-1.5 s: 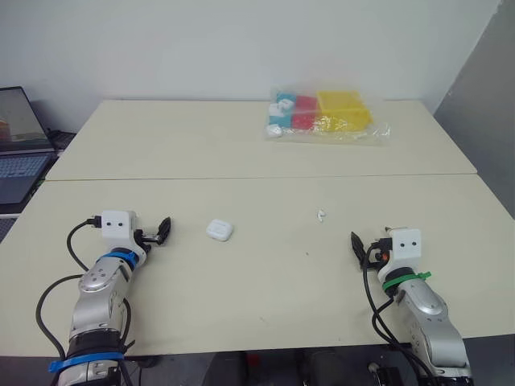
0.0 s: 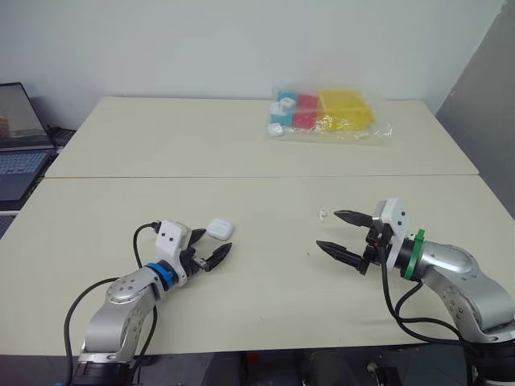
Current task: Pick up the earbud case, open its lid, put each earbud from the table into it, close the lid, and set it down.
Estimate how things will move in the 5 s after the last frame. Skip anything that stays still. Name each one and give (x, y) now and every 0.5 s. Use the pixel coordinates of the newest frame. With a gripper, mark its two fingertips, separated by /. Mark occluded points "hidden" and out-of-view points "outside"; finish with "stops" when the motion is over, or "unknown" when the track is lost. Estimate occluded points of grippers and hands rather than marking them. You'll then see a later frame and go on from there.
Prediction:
white earbud case: (220, 230) (220, 228) (220, 225) (259, 184) (291, 199) (289, 196) (291, 194) (294, 194) (297, 203) (288, 211) (286, 211)
left gripper: (206, 229)/(232, 242) (207, 225)/(232, 236) (208, 221)/(232, 231) (257, 170)/(264, 199) (292, 183)/(288, 215) (291, 180)/(286, 212) (292, 179)/(288, 211) (295, 178)/(291, 212) (295, 178)/(289, 220) (294, 191)/(287, 226) (289, 197)/(284, 225)
right gripper: (316, 241)/(333, 212) (314, 245)/(330, 215) (312, 249)/(327, 217) (311, 227)/(326, 203) (283, 212)/(296, 196) (280, 209)/(294, 197) (281, 206)/(295, 197) (286, 206)/(298, 198) (291, 213)/(301, 201) (284, 220)/(295, 206) (283, 219)/(293, 205)

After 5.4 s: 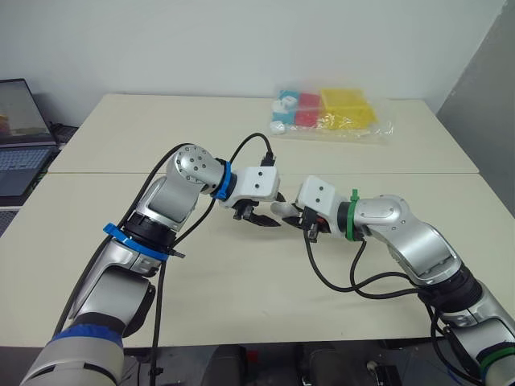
white earbud case: (284, 210) (285, 212) (286, 214) (286, 214) (283, 207) (290, 201) stops
left gripper: (286, 202)/(281, 225) (285, 204)/(283, 224) (284, 205)/(284, 223) (282, 206)/(285, 222) (278, 204)/(285, 217) (285, 198)/(293, 211) (283, 198)/(292, 211) (285, 200)/(293, 214) stops
right gripper: (282, 219)/(292, 204) (283, 222)/(294, 199) (283, 226)/(295, 195) (287, 225)/(300, 188) (297, 211)/(315, 174) (292, 204)/(311, 167) (293, 204)/(311, 167) (300, 193)/(320, 159) (301, 190)/(321, 158) (339, 208)/(358, 187) (387, 231)/(404, 224)

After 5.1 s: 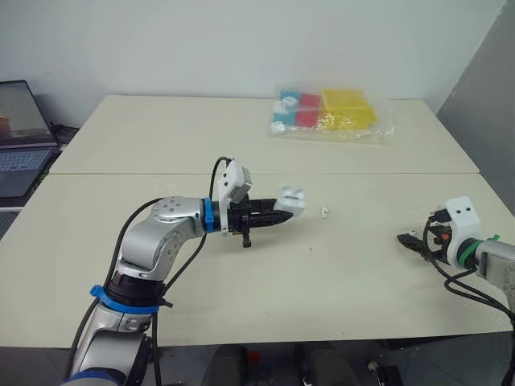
white earbud case: (290, 202) (291, 201) (291, 202) (291, 210) (293, 215) (295, 217) (296, 218) (296, 219) (296, 218) (296, 218) (298, 209)
left gripper: (285, 202)/(294, 215) (286, 202)/(295, 215) (286, 203)/(295, 216) (286, 210)/(294, 224) (288, 215)/(296, 229) (289, 217)/(297, 231) (290, 219)/(299, 232) (291, 219)/(299, 233) (291, 219)/(299, 233) (290, 219)/(299, 232) (293, 210)/(301, 223)
right gripper: (397, 236)/(414, 231) (402, 233)/(411, 232) (399, 234)/(406, 232) (445, 280)/(445, 271) (470, 295)/(468, 285) (477, 300)/(474, 285) (480, 306)/(478, 284) (482, 308)/(480, 284) (481, 306)/(480, 287) (479, 302)/(478, 290) (429, 259)/(428, 249)

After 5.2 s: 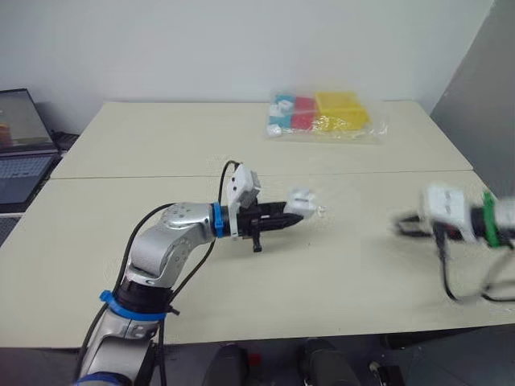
white earbud case: (300, 203) (303, 182) (306, 161) (308, 144) (309, 144) (309, 143) (309, 141) (309, 138) (295, 142) (278, 149) (278, 148)
white earbud: hidden hidden hidden (316, 129) (321, 127) (320, 131) (320, 133) (319, 134) (304, 140) (286, 146) (286, 145)
left gripper: (295, 204)/(303, 217) (298, 184)/(308, 196) (301, 163)/(312, 175) (303, 147)/(315, 158) (304, 147)/(316, 158) (304, 147)/(316, 157) (303, 145)/(316, 156) (303, 144)/(315, 155) (288, 147)/(301, 158) (272, 152)/(284, 163) (272, 151)/(285, 161)
right gripper: (397, 232)/(395, 221) (365, 195)/(368, 187) (333, 158)/(341, 152) (309, 128)/(320, 124) (315, 126)/(324, 122) (315, 131)/(324, 126) (312, 135)/(326, 129) (308, 141)/(328, 133) (320, 166)/(341, 152) (324, 198)/(349, 187) (318, 208)/(338, 204)

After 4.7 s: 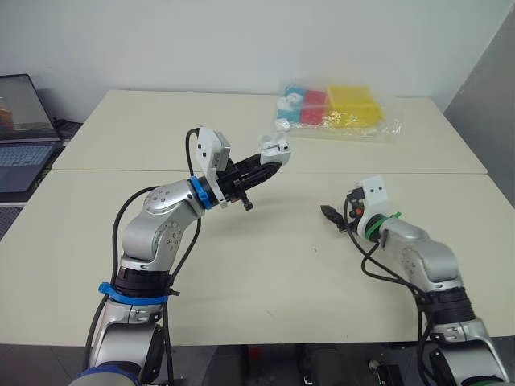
white earbud case: (275, 150) (279, 146) (282, 147) (282, 153) (282, 160) stops
white earbud: (284, 147) (288, 144) (291, 145) (291, 150) (291, 158) stops
white earbud: hidden hidden (334, 216) (436, 278) (447, 283) (451, 286) (454, 287) (457, 288) stops
left gripper: (270, 153)/(282, 163) (274, 150)/(286, 160) (275, 150)/(288, 162) (276, 156)/(289, 167) (276, 163)/(289, 174) stops
right gripper: (320, 206)/(347, 199) (316, 209)/(332, 208) (329, 218)/(335, 212) (432, 285)/(431, 275) (447, 289)/(443, 279) (451, 295)/(446, 280) (451, 296)/(447, 281) (451, 297)/(448, 282) (452, 303)/(450, 280) (450, 305)/(451, 278) (451, 302)/(453, 283)

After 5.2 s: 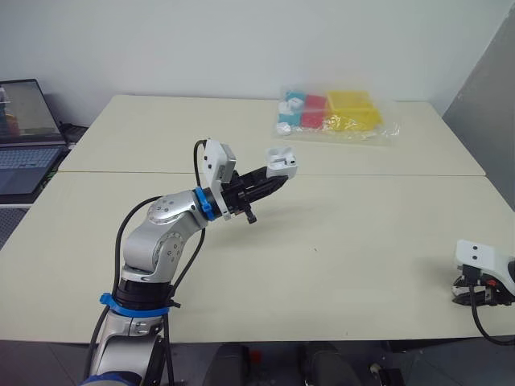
white earbud case: (281, 162) (281, 162) (281, 162) (284, 155) (289, 144) (294, 135) stops
white earbud: (291, 161) (291, 161) (291, 161) (293, 153) (298, 141) (302, 131) hidden hidden hidden hidden hidden
white earbud: (458, 289) (456, 289) (453, 289) (417, 245) (358, 172) (305, 114) (293, 118) (293, 123) (293, 126) stops
left gripper: (275, 166)/(288, 176) (275, 166)/(288, 176) (275, 166)/(288, 176) (278, 159)/(292, 169) (283, 148)/(297, 157) (288, 140)/(303, 149) stops
right gripper: (452, 301)/(453, 285) (451, 298)/(451, 285) (450, 295)/(450, 285) (413, 248)/(416, 241) (354, 172)/(360, 167) (300, 113)/(309, 110) (286, 117)/(297, 114) (286, 122)/(297, 119) (287, 126)/(298, 122) stops

